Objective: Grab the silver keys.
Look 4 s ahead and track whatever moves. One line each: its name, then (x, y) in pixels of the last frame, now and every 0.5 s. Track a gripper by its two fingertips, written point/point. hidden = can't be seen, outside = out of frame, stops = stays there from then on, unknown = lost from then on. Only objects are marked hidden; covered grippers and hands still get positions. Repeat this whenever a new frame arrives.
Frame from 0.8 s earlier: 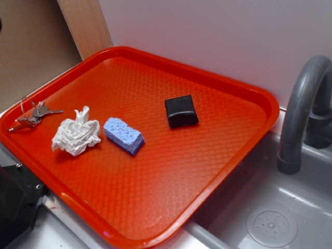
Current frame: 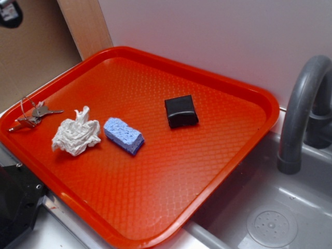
silver keys on a ring: (33, 115) (33, 115) (33, 115) (33, 115) (33, 115) (33, 115) (33, 115) (35, 116) (43, 84)
robot's right gripper: outside/(13, 23) (2, 24)/(34, 27) outside/(4, 30) outside/(1, 36) outside/(24, 66) (16, 104)/(48, 100) (24, 113)/(39, 112) (28, 111)/(37, 110) (26, 81)/(33, 80)

